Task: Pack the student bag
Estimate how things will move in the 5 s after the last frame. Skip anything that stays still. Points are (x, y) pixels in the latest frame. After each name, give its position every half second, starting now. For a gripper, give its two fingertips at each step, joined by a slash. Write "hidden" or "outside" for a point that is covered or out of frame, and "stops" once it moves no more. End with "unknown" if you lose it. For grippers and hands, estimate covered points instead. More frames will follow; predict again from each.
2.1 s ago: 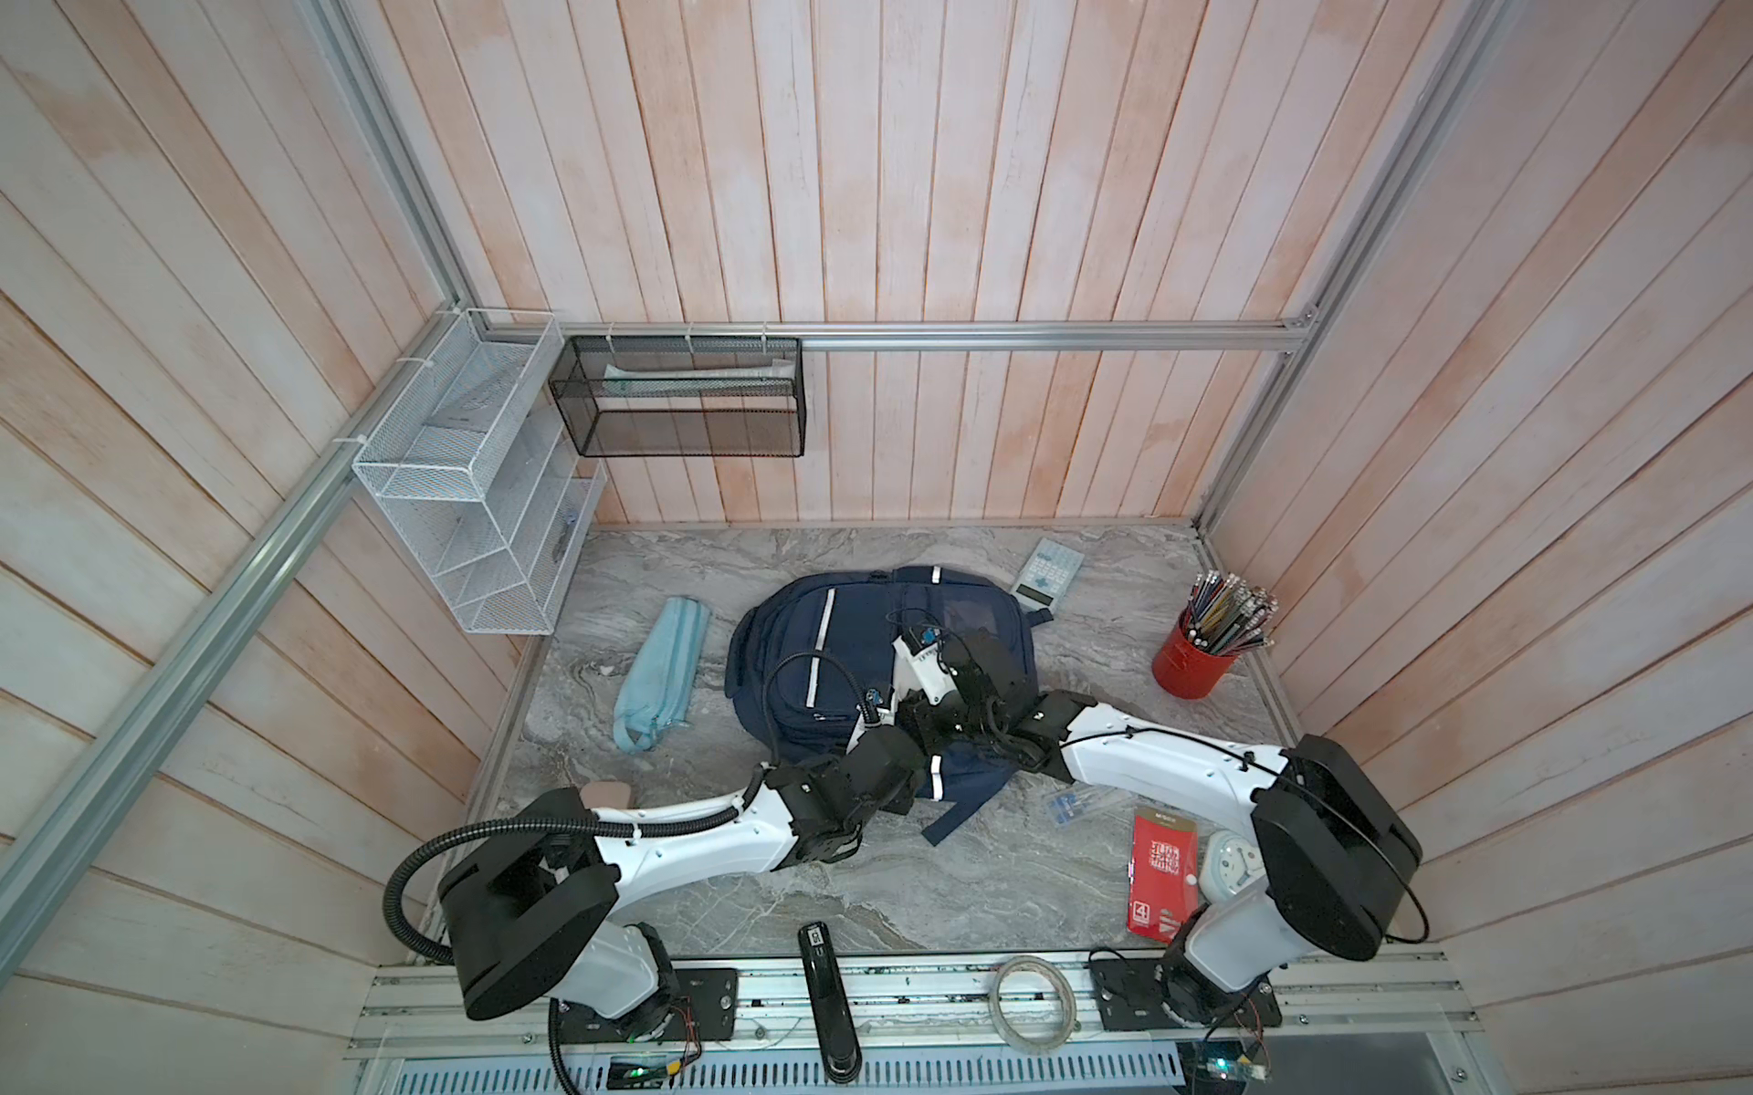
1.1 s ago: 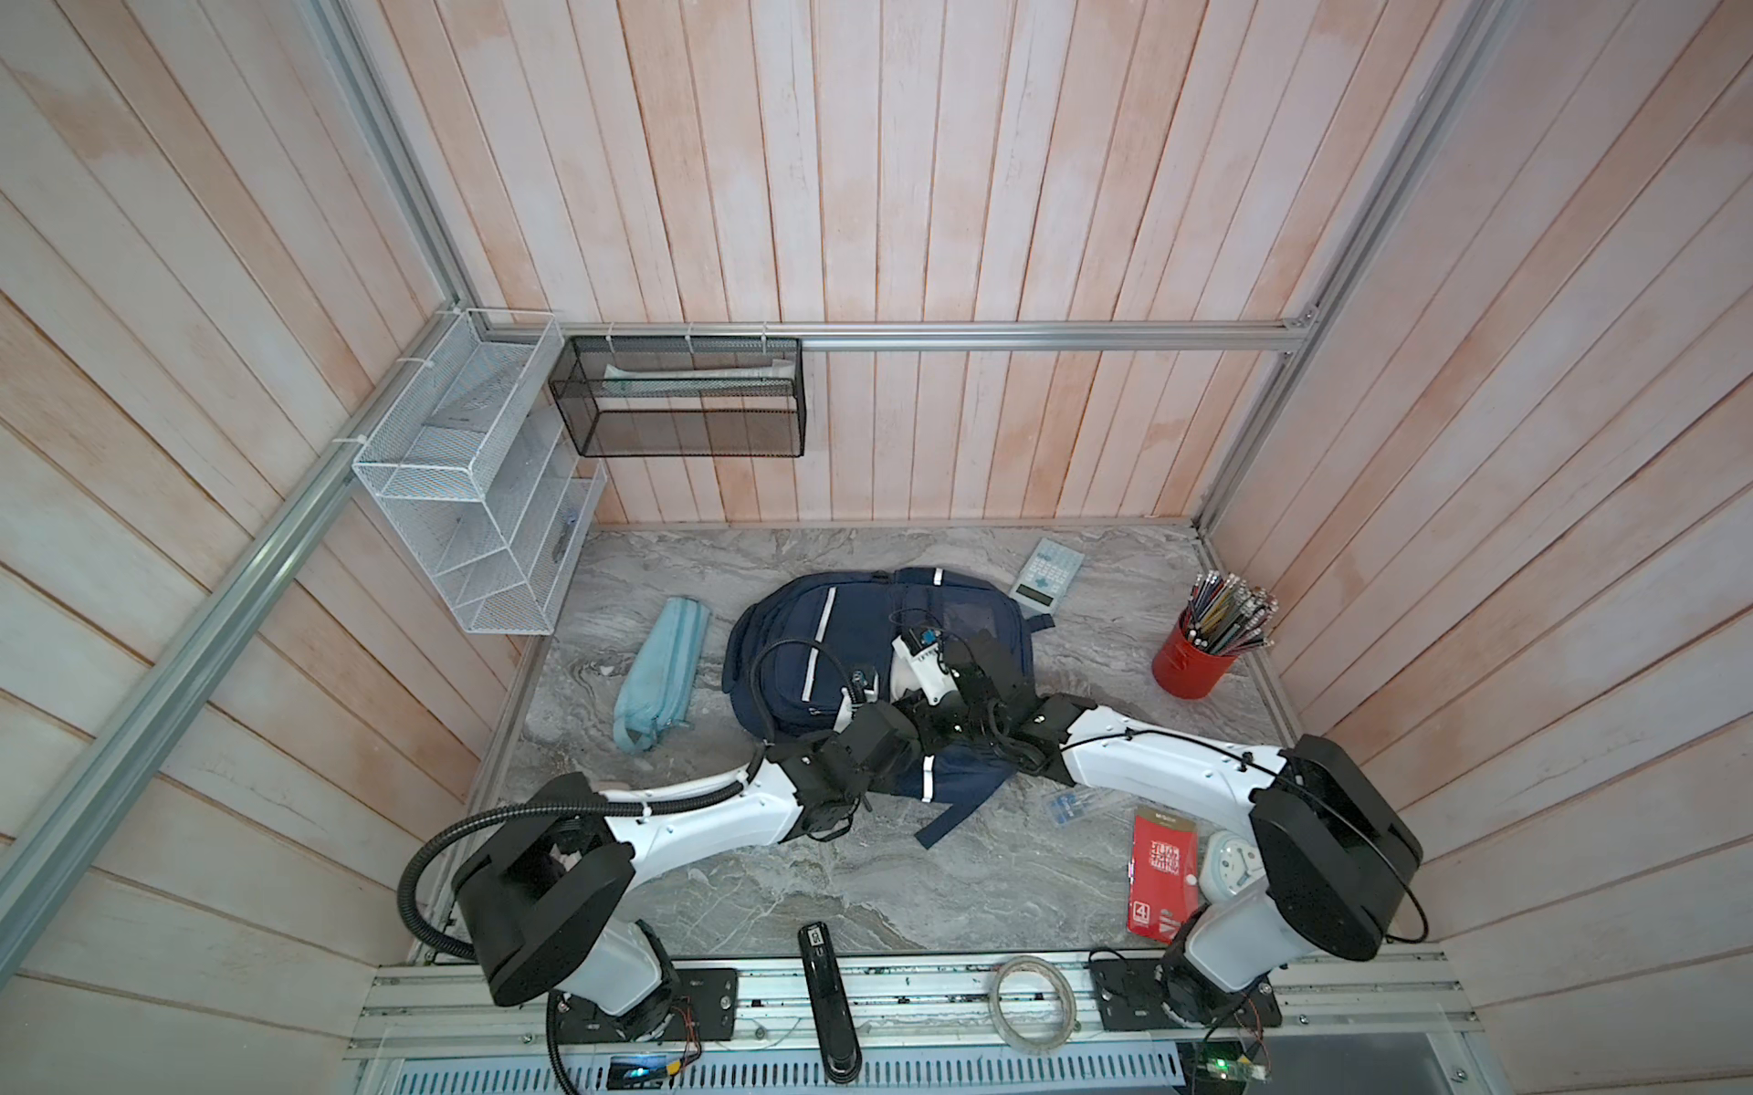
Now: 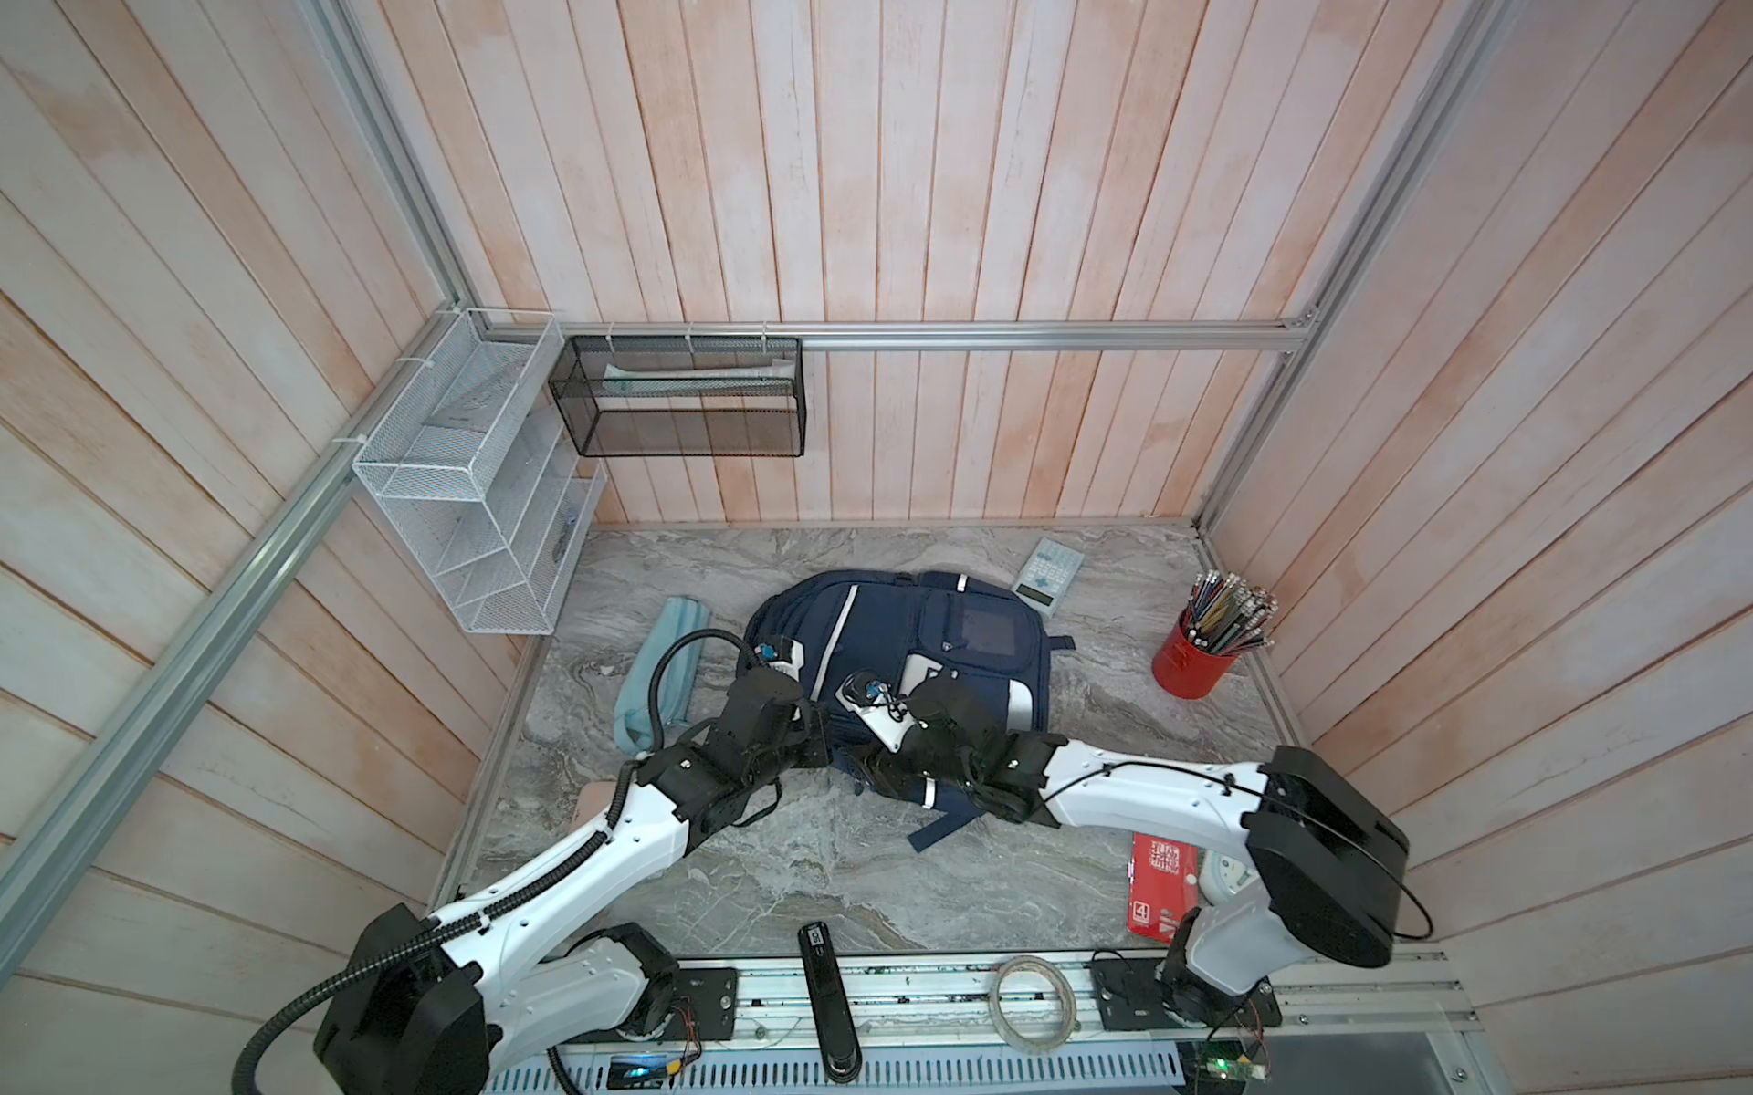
robot's left gripper: (825, 716)/(825, 716) (794, 724)/(794, 724) (793, 708)/(811, 707) (801, 708)/(827, 707) (816, 740)/(816, 740) (815, 744)/(815, 744) (810, 734)/(816, 733) (802, 719)/(826, 717) (824, 729)/(834, 730) (806, 717)/(806, 717) (800, 687)/(801, 687)
robot's right gripper: (842, 751)/(866, 717) (840, 732)/(848, 721) (850, 715)/(851, 713) (859, 720)/(861, 719) (850, 721)/(874, 692) (819, 719)/(844, 685) (833, 702)/(835, 699) (841, 682)/(843, 679) (845, 685)/(848, 682) (849, 688)/(852, 685) (855, 695)/(857, 692)

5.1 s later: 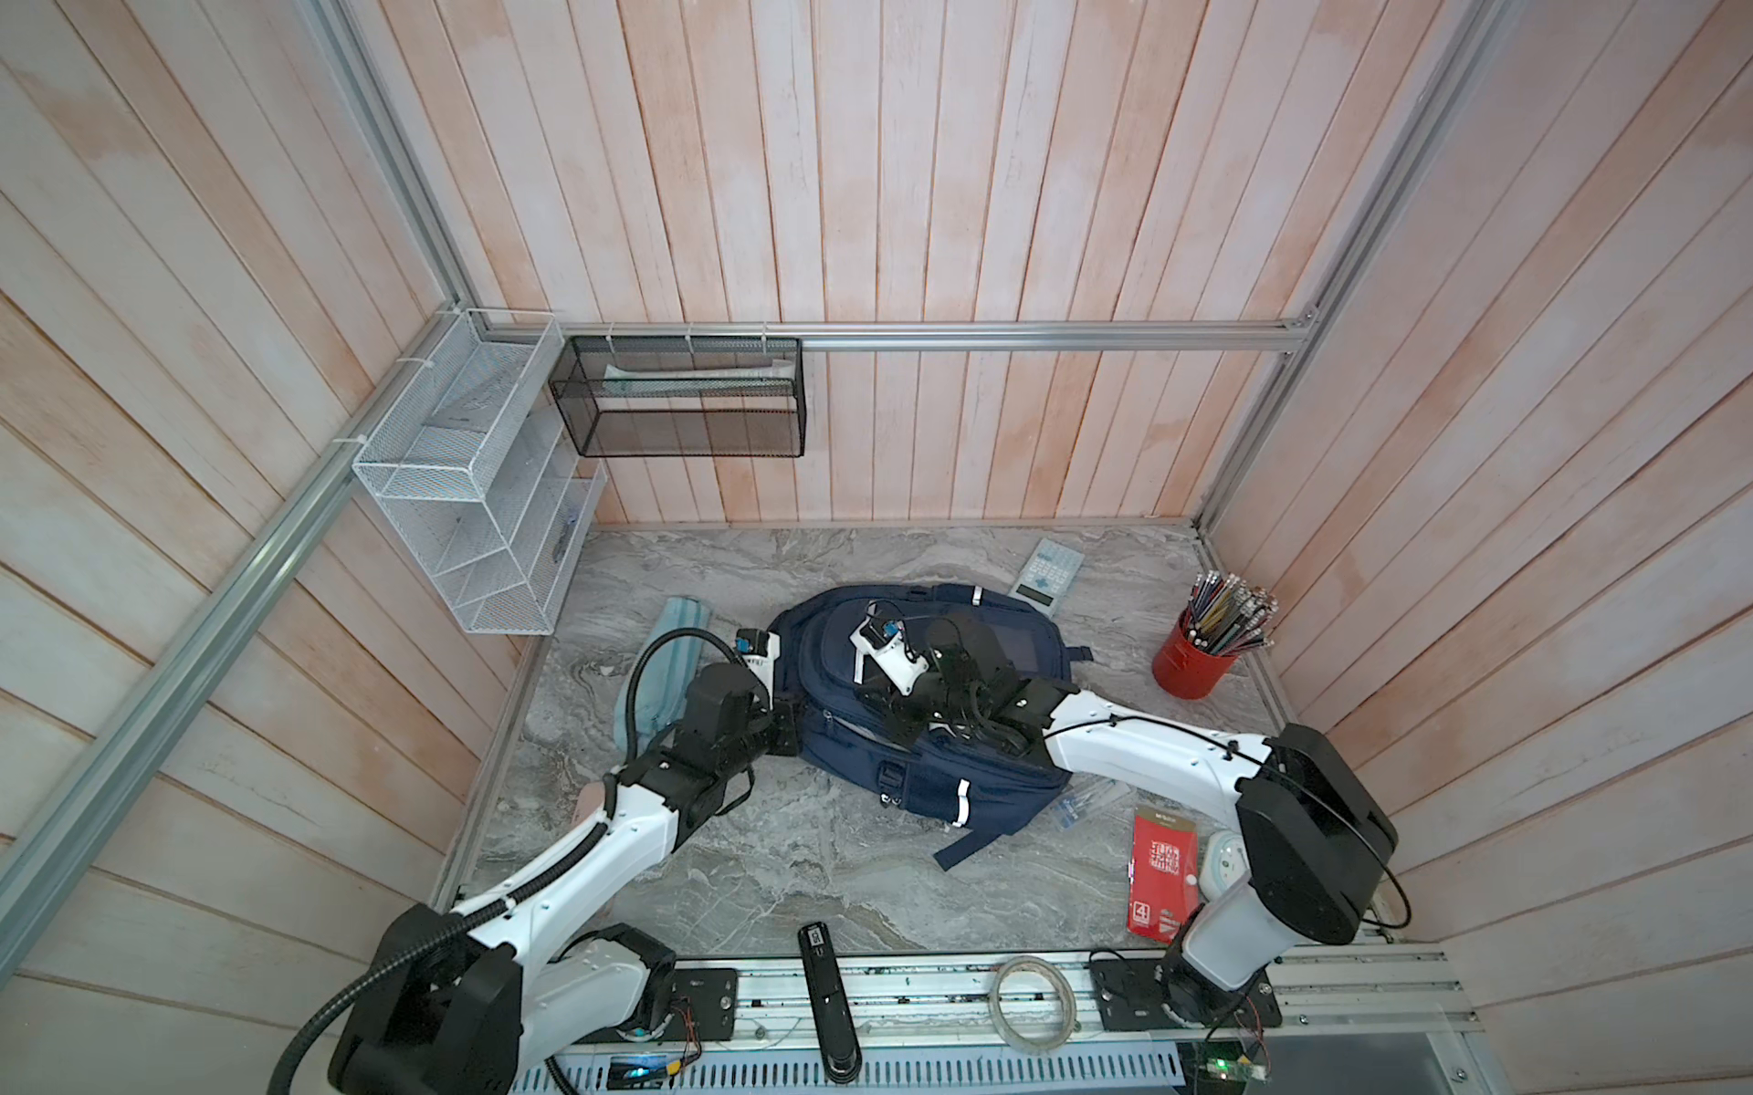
robot's left gripper: (798, 699)/(808, 699) (823, 726)/(839, 731) (828, 724)/(844, 728) (823, 714)/(828, 715) (792, 678)/(793, 678) (798, 710)/(799, 710) (812, 749)/(813, 749) (789, 741)/(789, 741) (777, 705)/(777, 704) (786, 750)/(787, 750) (789, 755)/(789, 754)
robot's right gripper: (856, 693)/(859, 690) (857, 693)/(859, 690) (857, 694)/(859, 691) (858, 695)/(860, 692) (855, 698)/(857, 694) (855, 717)/(883, 679) (836, 757)/(855, 724) (836, 747)/(838, 743) (838, 752)/(840, 748) (849, 753)/(869, 714) (830, 741)/(834, 735)

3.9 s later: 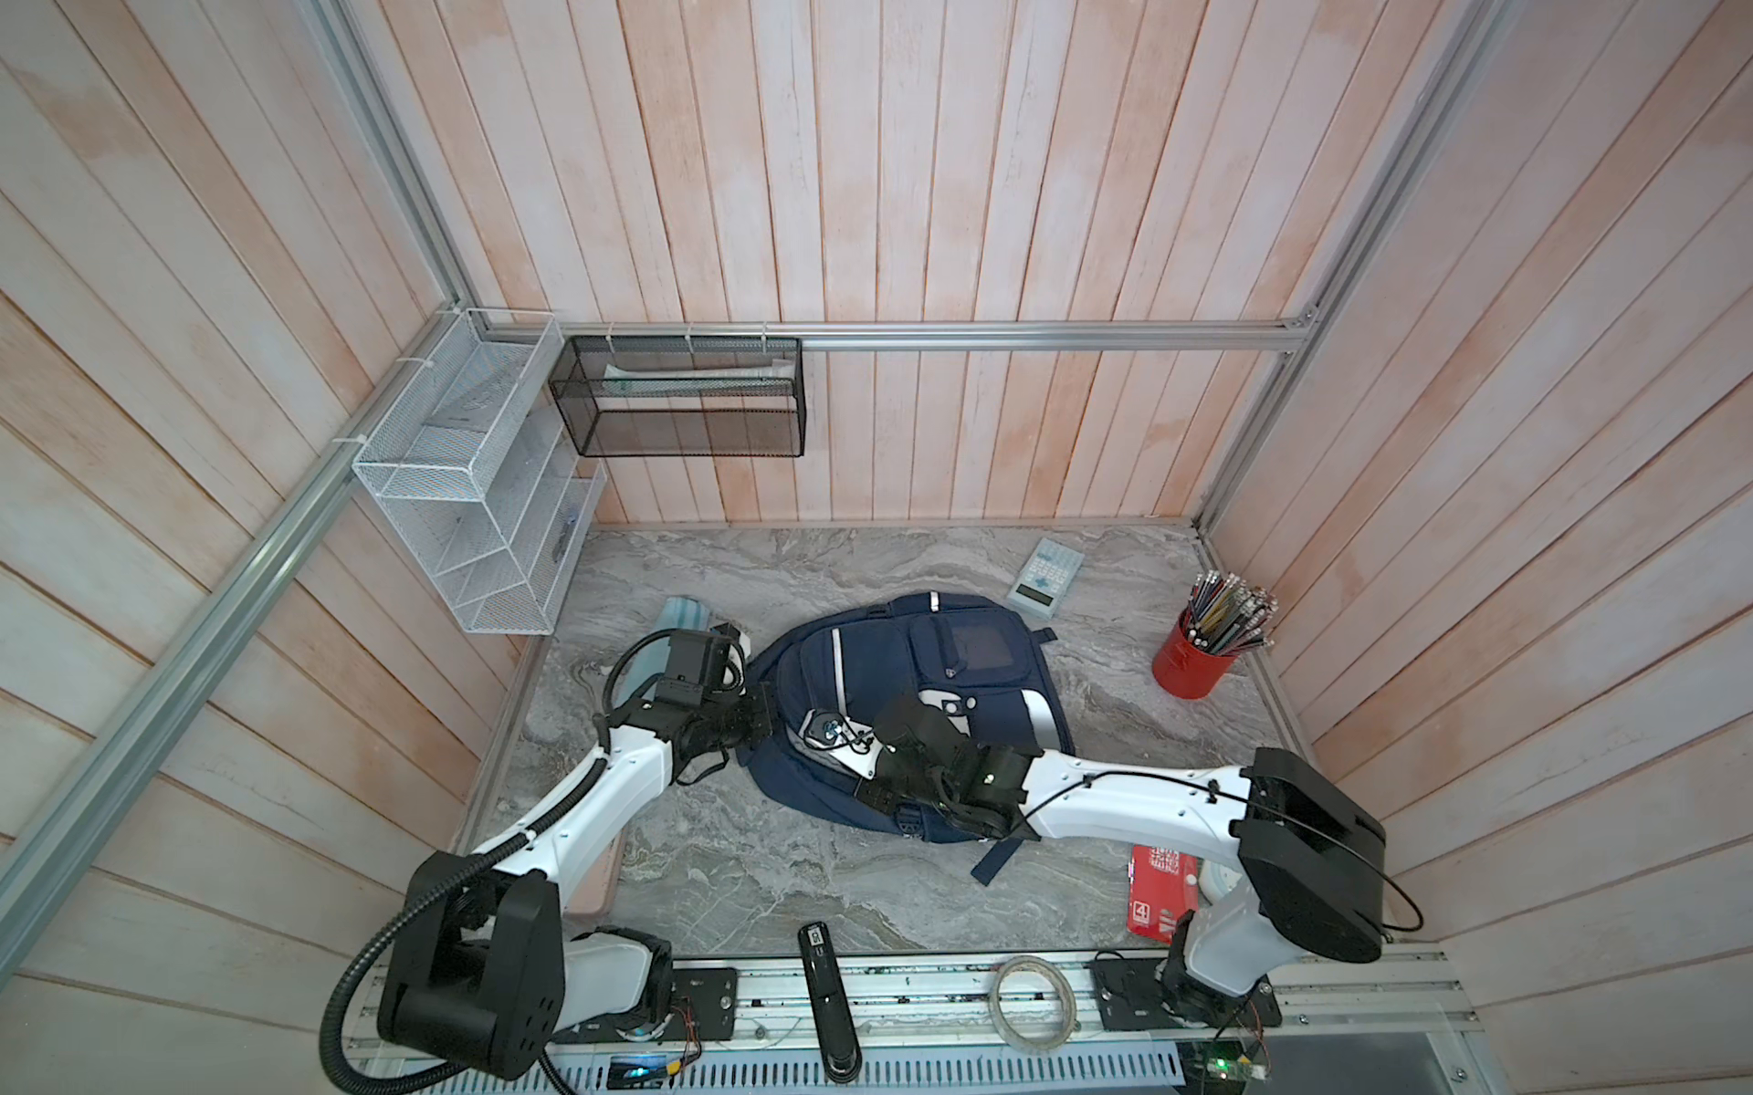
robot's left gripper: (774, 712)/(774, 712) (777, 735)/(777, 735) (797, 761)/(798, 761) (755, 701)/(756, 701) (757, 712)/(757, 712) (756, 717)/(756, 717) (743, 633)/(743, 633) (758, 645)/(762, 643) (786, 711)/(792, 709) (792, 748)/(793, 748) (768, 740)/(789, 731)
robot's right gripper: (832, 755)/(834, 751) (848, 752)/(868, 714) (830, 735)/(833, 731) (838, 765)/(841, 758) (805, 743)/(832, 704) (796, 734)/(798, 730) (820, 770)/(821, 766) (838, 758)/(839, 754) (848, 722)/(850, 718) (844, 713)/(845, 710) (846, 707)/(847, 704)

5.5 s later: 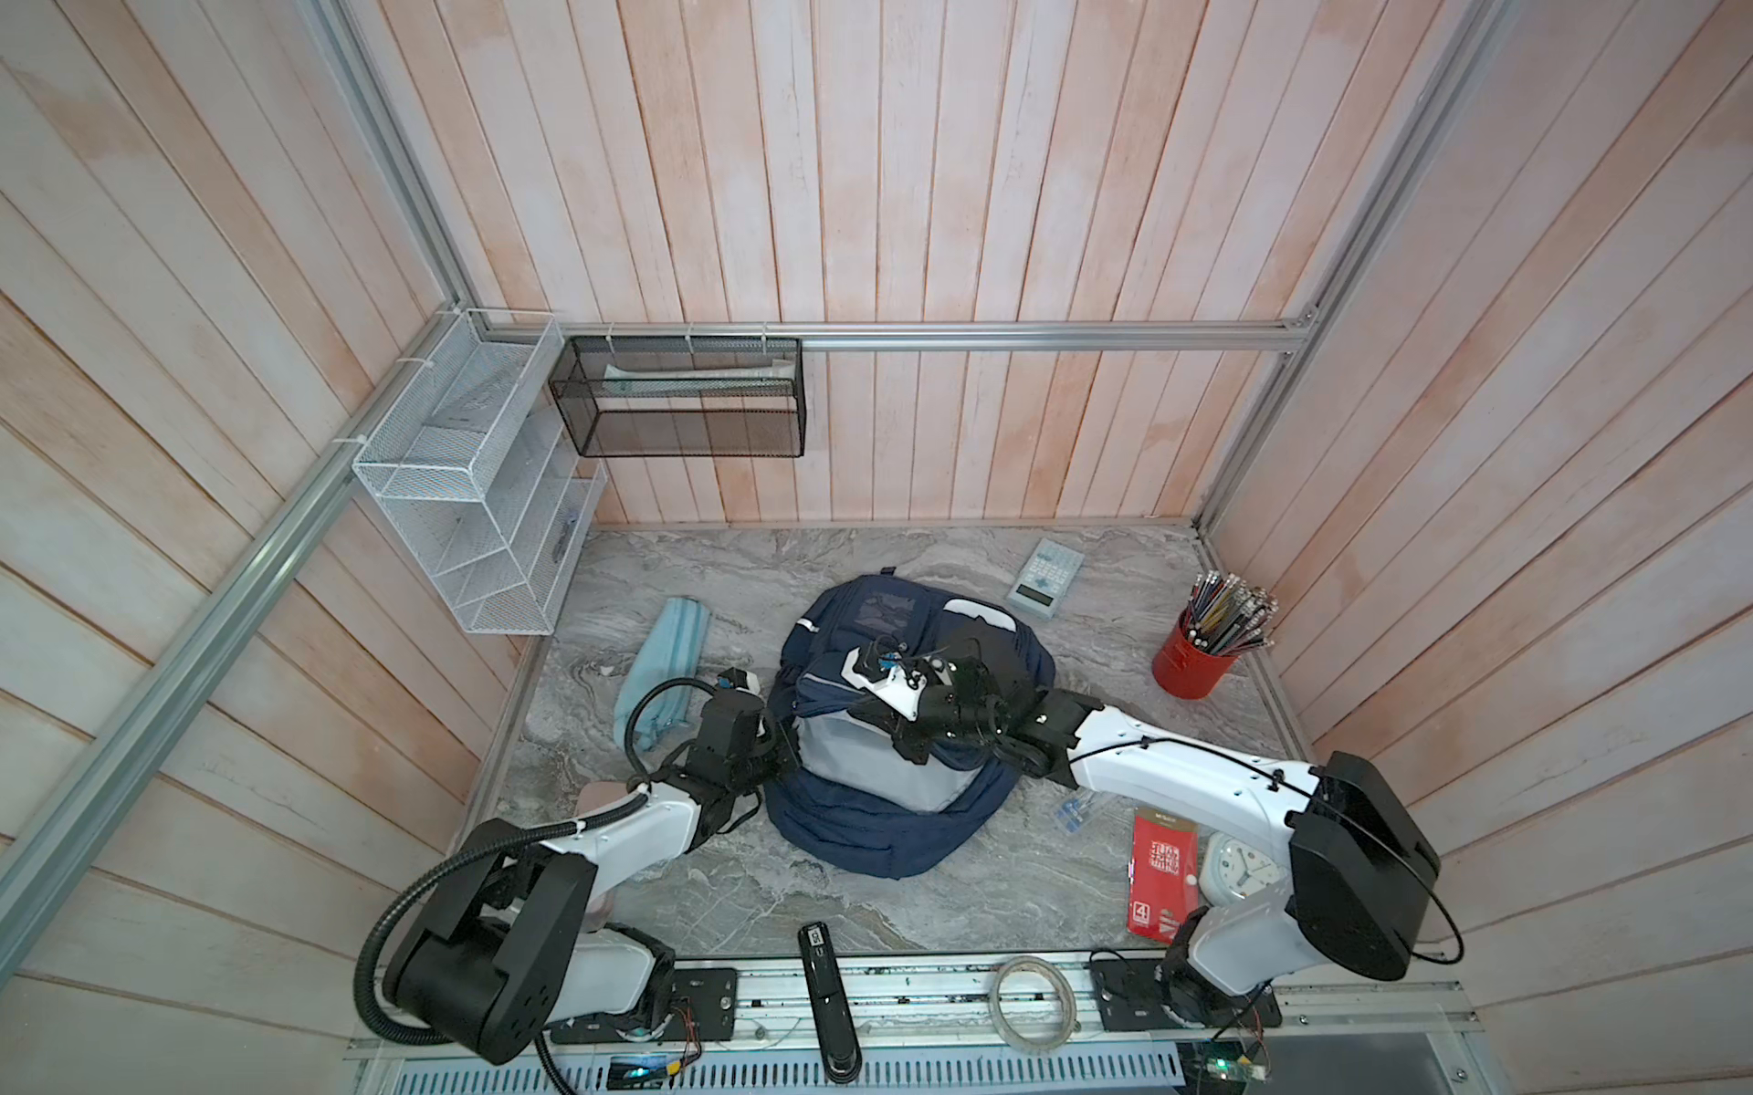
navy blue backpack: (904, 723) (904, 723) (846, 687) (846, 687) (855, 687) (855, 689) (855, 690) (858, 688) (862, 688) (869, 690) (876, 689)
small clear blue packet: (1074, 810) (1074, 810) (1074, 810) (1074, 810) (1074, 810) (1074, 810) (1073, 809) (1072, 803) (1051, 775) (976, 713) (907, 687)
robot's left gripper: (794, 737)/(794, 737) (794, 749)/(794, 749) (808, 765)/(808, 765) (826, 778)/(848, 768) (842, 759)/(877, 761) (872, 739)/(913, 756) (882, 720)/(925, 751) (909, 704)/(912, 706) (893, 659)/(896, 660) (901, 643)/(903, 644) (903, 632)/(906, 633)
robot's right gripper: (849, 711)/(850, 707) (852, 695)/(854, 692) (829, 632)/(830, 629) (866, 684)/(898, 644) (983, 697)/(1049, 689) (1076, 759)/(1138, 793) (1069, 778)/(1129, 812) (1056, 762)/(1102, 775) (1054, 742)/(1079, 748) (931, 647)/(953, 650) (874, 628)/(906, 645)

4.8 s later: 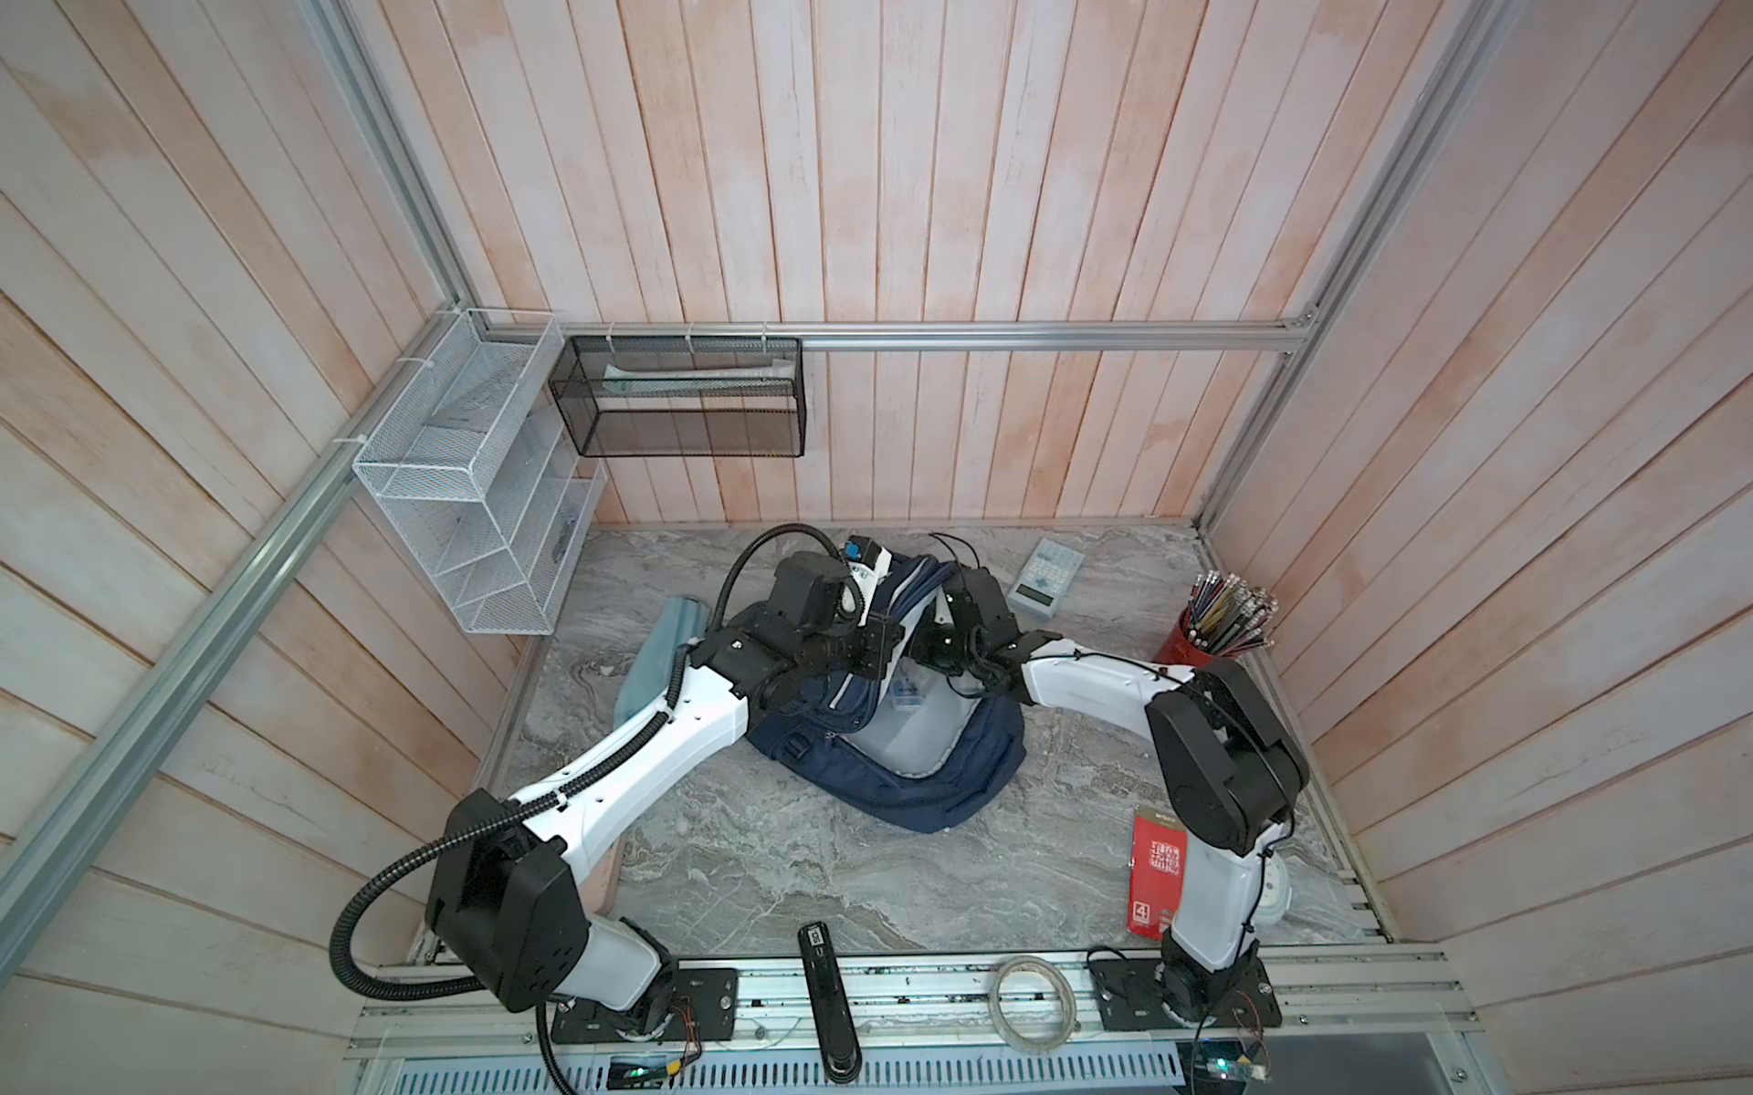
flat red package: (1161, 876) (1161, 876) (1161, 876) (1161, 876) (1161, 876) (1162, 876) (1164, 876) (1131, 849) stops
robot's left gripper: (900, 632)/(903, 633) (907, 644)/(909, 645) (908, 648)/(910, 648) (914, 672)/(917, 672) (919, 680)/(921, 681) stops
robot's right gripper: (878, 632)/(910, 645) (904, 668)/(928, 675) (877, 688)/(888, 689) (972, 740)/(1026, 753) (1084, 780)/(1147, 821) (1135, 793)/(1193, 847) (1115, 787)/(1169, 840) (1070, 756)/(1122, 801) (1089, 758)/(1148, 794) (1124, 792)/(1156, 810) (1143, 801)/(1144, 802)

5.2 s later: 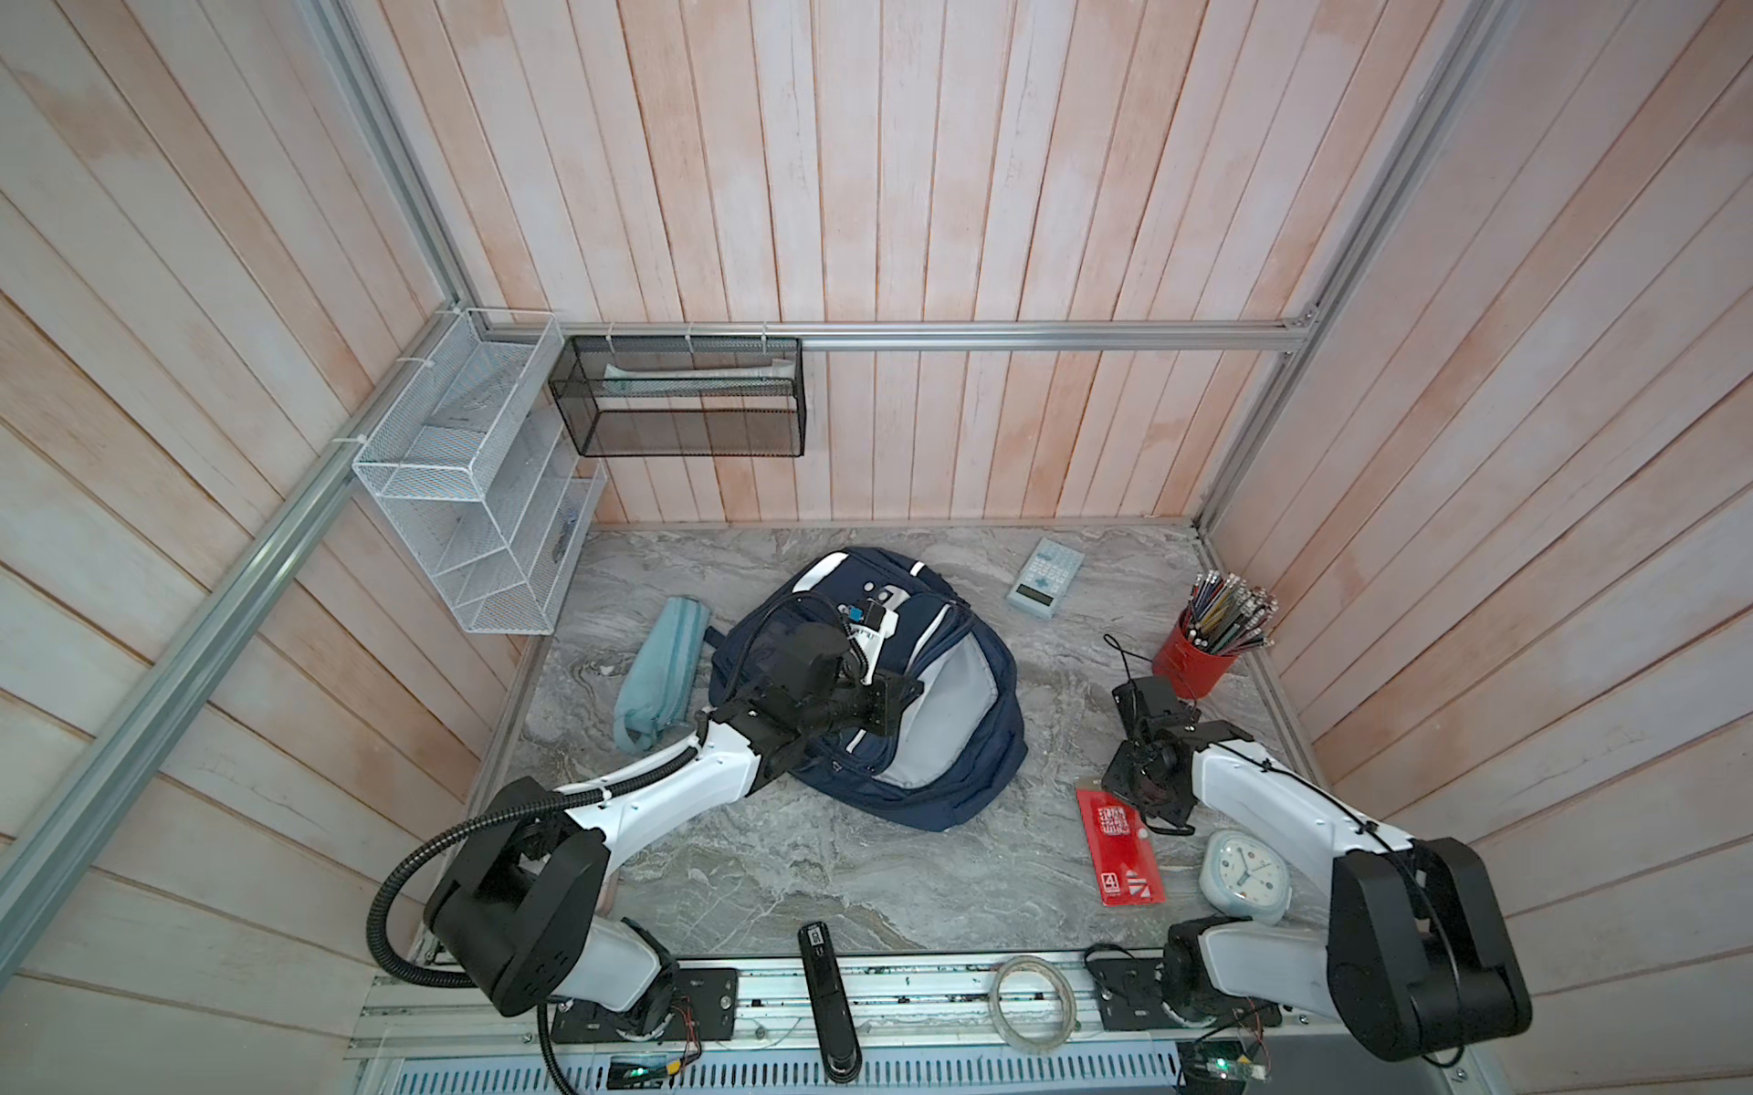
flat red package: (1118, 840) (1063, 779) (1025, 736) (985, 704) (947, 700) (937, 694) (931, 698) hidden hidden hidden hidden
robot's left gripper: (919, 688)/(922, 689) (919, 686)/(922, 686) (920, 679)/(922, 679) (920, 678)/(923, 678) (918, 675)/(921, 675) (919, 676)/(921, 676) (920, 677)/(922, 678) (920, 673)/(923, 673) (916, 673)/(923, 674) (756, 618)/(809, 606) (610, 670)/(662, 642)
robot's right gripper: (1140, 797)/(1140, 798) (1079, 727)/(1079, 727) (1031, 673)/(1032, 673) (980, 665)/(981, 665) (942, 632)/(943, 633) (943, 646)/(976, 664) (927, 693)/(942, 700) (895, 678)/(904, 683) (928, 683)/(954, 694) (991, 674)/(1025, 683) (991, 686)/(1027, 690)

